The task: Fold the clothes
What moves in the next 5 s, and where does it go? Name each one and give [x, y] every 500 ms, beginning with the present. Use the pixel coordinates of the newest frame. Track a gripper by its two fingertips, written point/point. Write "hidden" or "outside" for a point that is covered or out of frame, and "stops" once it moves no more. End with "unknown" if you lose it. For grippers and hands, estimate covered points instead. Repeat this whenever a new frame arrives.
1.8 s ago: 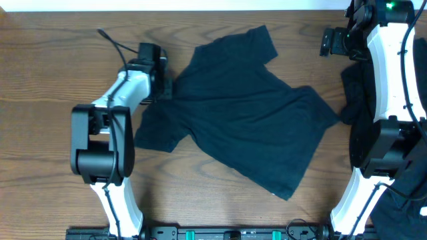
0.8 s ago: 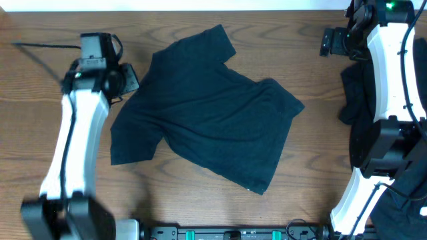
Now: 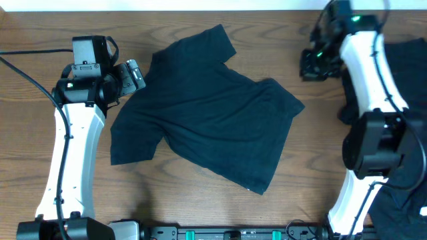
dark teal T-shirt: [207, 109] [207, 109] [217, 108] [225, 106] [234, 104] [240, 102] stops
robot's right gripper: [303, 80]/[303, 80] [290, 101]/[290, 101] [298, 90]/[298, 90] [323, 72]/[323, 72] [318, 58]/[343, 61] [312, 66]/[327, 69] [311, 102]/[325, 105] [292, 146]/[306, 149] [287, 173]/[305, 182] [291, 173]/[306, 184] [293, 172]/[308, 183]

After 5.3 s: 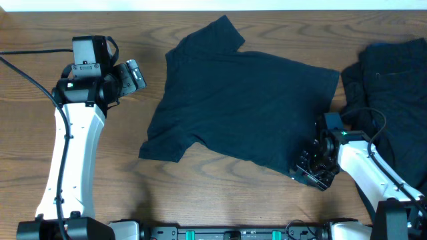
robot's left gripper: [103, 87]/[136, 75] [106, 94]/[139, 82] [126, 136]/[147, 127] [137, 151]/[157, 143] [144, 131]/[155, 127] [139, 152]/[153, 147] [138, 157]/[152, 152] [139, 155]/[153, 150] [145, 152]/[148, 151] [151, 157]/[152, 157] [147, 127]/[148, 127]
robot's right gripper: [292, 172]/[309, 184] [287, 162]/[306, 173] [287, 163]/[306, 173] [288, 162]/[307, 172] [288, 161]/[307, 171] [289, 162]/[309, 172] [291, 164]/[310, 174] [292, 176]/[311, 187] [296, 176]/[309, 185] [303, 181]/[303, 181] [314, 161]/[314, 161]

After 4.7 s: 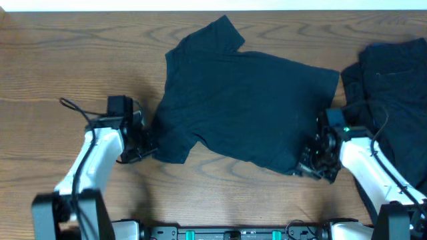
dark teal T-shirt: [242, 102] [242, 100] [243, 99] [244, 97] [244, 98] [246, 98] [244, 100] [244, 103] [244, 103] [250, 91] [242, 104]
robot's left gripper: [152, 149]/[153, 149] [146, 113]/[147, 112] [152, 114]/[152, 114] [145, 132]/[146, 132] [143, 110]/[144, 110] [172, 142]/[173, 142] [191, 150]/[192, 150] [188, 180]/[189, 180] [178, 148]/[179, 148] [167, 105]/[168, 104] [172, 176]/[173, 175]
robot's right gripper: [305, 172]/[305, 172] [318, 161]/[318, 161] [323, 163]/[323, 163] [329, 158]/[329, 158] stops

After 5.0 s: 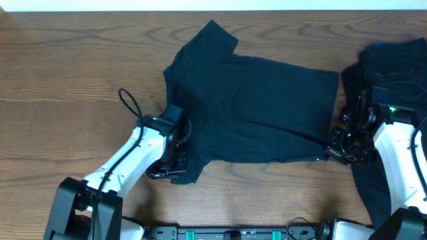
dark teal T-shirt: [242, 104] [242, 104] [240, 106] [239, 106] [237, 107] [234, 109] stops
robot's left gripper: [172, 176]/[173, 175] [168, 167]/[168, 167] [154, 180]/[175, 175] [173, 121]/[174, 121] [160, 122]/[161, 122] [149, 114]/[150, 114] [140, 115]/[151, 110] [150, 139]/[166, 133] [152, 170]/[170, 163] stops
robot's right gripper: [329, 157]/[329, 157] [329, 157]/[329, 157] [328, 157]/[330, 158] [320, 153]/[337, 163] [321, 153]/[337, 162] [321, 153]/[337, 162] [314, 163]/[332, 175] [304, 174]/[321, 188] [305, 174]/[320, 186] [306, 175]/[319, 186] [298, 170]/[312, 180]

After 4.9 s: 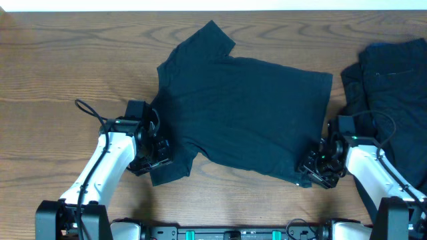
dark teal T-shirt: [232, 110] [232, 110] [232, 110] [232, 110] [232, 111] [237, 115] [239, 108] [242, 99] [244, 94] stops
robot's left gripper: [152, 168]/[170, 161] [152, 169]/[170, 162] [152, 177]/[170, 171] [151, 179]/[168, 172] [159, 175]/[159, 175] [154, 162]/[155, 162] [152, 136]/[153, 136] [166, 99]/[167, 99] [175, 89]/[175, 88] [180, 81]/[180, 81] [178, 78]/[179, 78]
robot's right gripper: [298, 170]/[312, 180] [305, 176]/[305, 176] [305, 175]/[305, 175] [304, 175]/[304, 175] [304, 175]/[304, 175] [310, 177]/[310, 177] [312, 162]/[312, 162] [312, 149]/[312, 149] [314, 143]/[314, 143] [314, 138]/[314, 138] [316, 134]/[316, 134]

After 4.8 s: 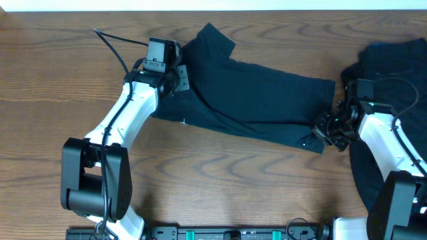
robot's left gripper: [180, 77]/[181, 77] [178, 84]/[179, 84] [171, 81]/[190, 78] [161, 96]/[183, 93] [160, 118]/[180, 114] [161, 116]/[181, 113] [157, 117]/[185, 112] stops
robot's right gripper: [315, 135]/[315, 135] [316, 132]/[317, 132] [312, 119]/[325, 130] [295, 121]/[309, 124] [276, 130]/[288, 127] [253, 134]/[264, 125] [243, 128]/[253, 119] [242, 128]/[250, 120] [241, 130]/[248, 123] [244, 124]/[244, 124] [250, 113]/[250, 113]

